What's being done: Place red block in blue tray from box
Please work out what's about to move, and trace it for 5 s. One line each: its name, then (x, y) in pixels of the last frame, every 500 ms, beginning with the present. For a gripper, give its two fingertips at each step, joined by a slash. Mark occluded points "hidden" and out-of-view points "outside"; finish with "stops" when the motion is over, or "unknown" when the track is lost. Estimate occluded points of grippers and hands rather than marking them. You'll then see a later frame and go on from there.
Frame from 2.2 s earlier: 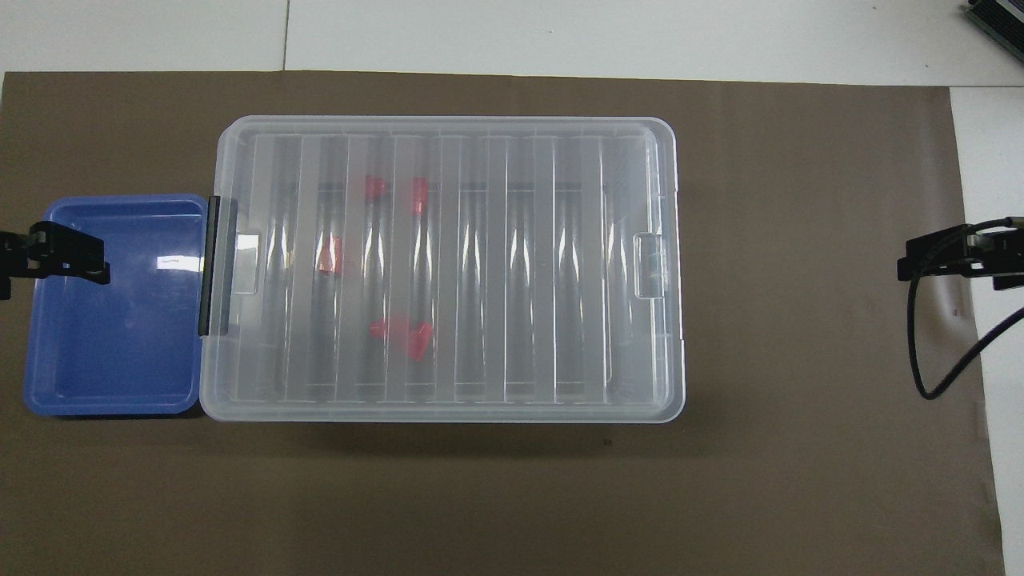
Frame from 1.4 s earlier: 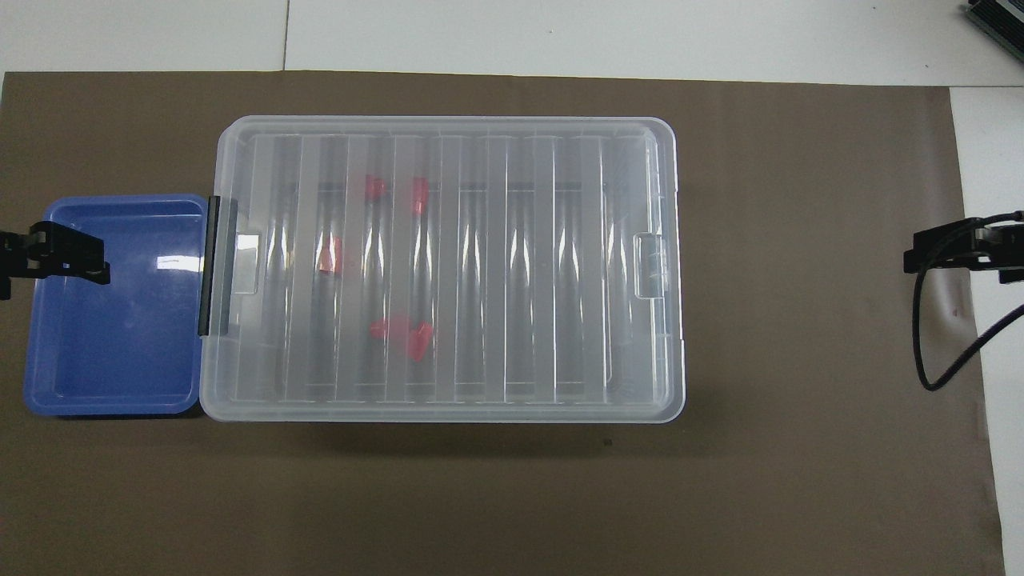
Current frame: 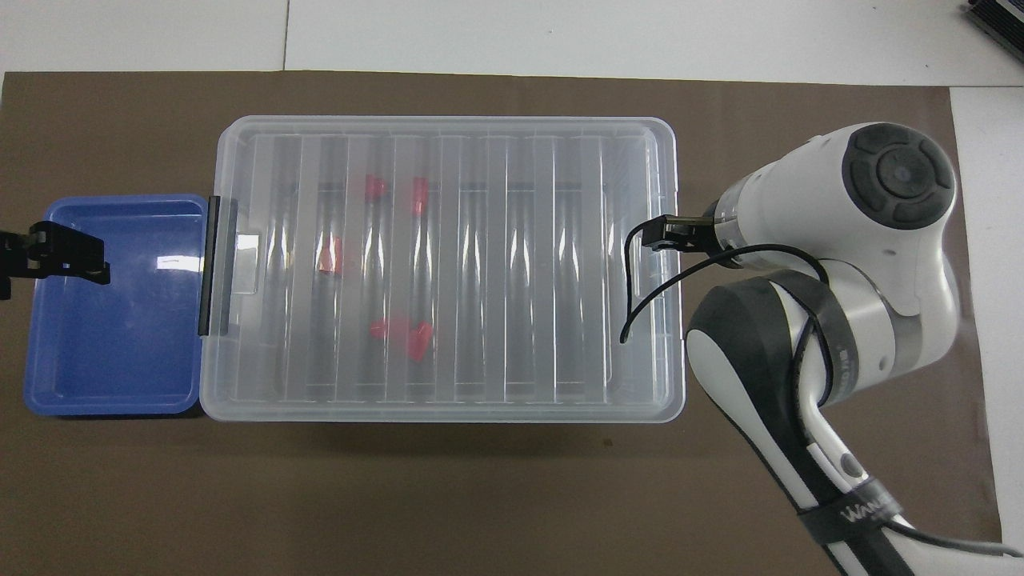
clear ribbed plastic lid: (445, 269) (445, 269) (445, 269) (463, 268) (492, 267) (528, 267) (570, 267) (605, 267) (626, 268) stops
robot's left gripper: (97, 272)/(4, 287) (97, 272)/(4, 287) (97, 272)/(4, 287) (97, 272)/(4, 288) (101, 271)/(8, 286) (198, 234)/(113, 264) (275, 230)/(203, 264) (318, 227)/(257, 256) (337, 230)/(278, 255) (368, 246)/(309, 256) (358, 243)/(300, 248)
robot's right gripper: (728, 249)/(660, 242) (737, 250)/(671, 243) (732, 252)/(666, 246) (740, 250)/(674, 245) (778, 240)/(713, 238) (811, 237)/(746, 235) (850, 236)/(785, 238) (880, 235)/(815, 241) (906, 236)/(841, 244) (906, 238)/(841, 245) (926, 252)/(853, 255)

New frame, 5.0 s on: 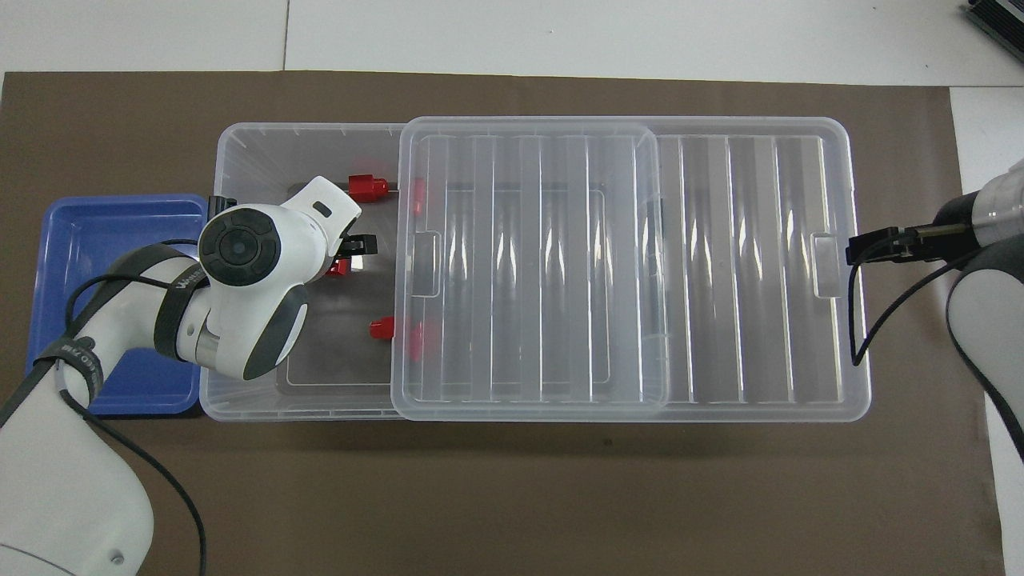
red block: (333, 258) (335, 259) (338, 260) (317, 258) (280, 263) (134, 260) (25, 270) (70, 277) (109, 286) (138, 293) (138, 293)
robot's left gripper: (357, 243)/(300, 248) (364, 247)/(311, 252) (352, 248)/(331, 249) (333, 249)/(312, 251) (296, 248)/(270, 251) (157, 248)/(127, 247) (37, 260)/(8, 256) (83, 272)/(57, 269) (138, 279)/(117, 279) (149, 285)/(128, 285) (156, 286)/(116, 286)
robot's right gripper: (928, 253)/(854, 256) (943, 262)/(860, 261) (958, 263)/(868, 261) (952, 271)/(863, 269) (952, 272)/(863, 270) (953, 275)/(864, 268) (951, 277)/(862, 270) (951, 273)/(862, 266) (906, 259)/(872, 255) (886, 230)/(886, 230) (868, 226)/(867, 226)

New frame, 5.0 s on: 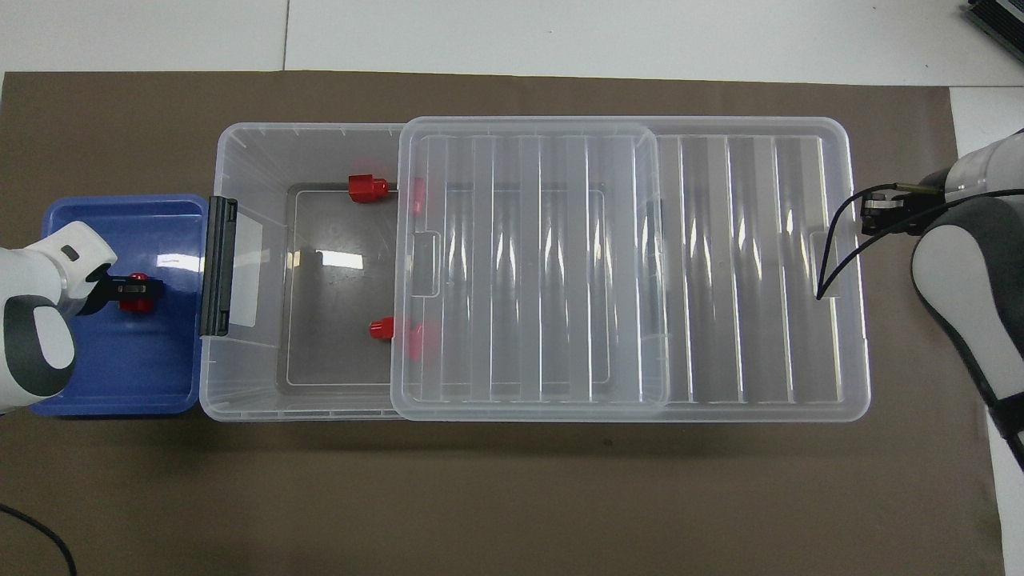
clear ribbed plastic lid: (629, 269) (624, 269) (581, 269) (531, 269) (483, 269) (461, 269) (454, 269) stops
robot's left gripper: (154, 286)/(118, 286) (121, 268)/(58, 266) (108, 244)/(32, 246) (147, 286)/(63, 277) (112, 299)/(14, 285) (136, 299)/(41, 283) (132, 300)/(38, 285) (130, 300)/(36, 286) (136, 300)/(42, 285) stops
robot's right gripper: (869, 226)/(868, 226) (853, 227)/(852, 227) (818, 237)/(817, 238) (761, 246)/(760, 246) (725, 254)/(724, 254) (697, 263)/(696, 263) (695, 265)/(694, 265) (692, 266)/(691, 266) (699, 265)/(699, 265) (763, 257)/(762, 257) (773, 254)/(772, 254)

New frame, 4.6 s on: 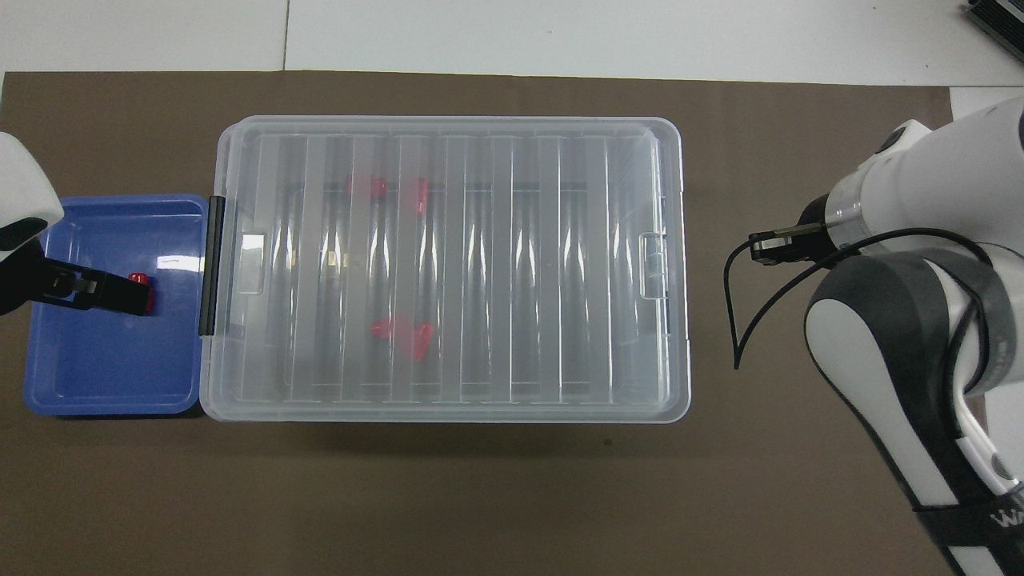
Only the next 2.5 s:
robot's right gripper: (769, 256)/(769, 256) (781, 252)/(773, 252) (879, 245)/(809, 245) (960, 255)/(871, 253) (987, 276)/(894, 273) (983, 278)/(889, 273)

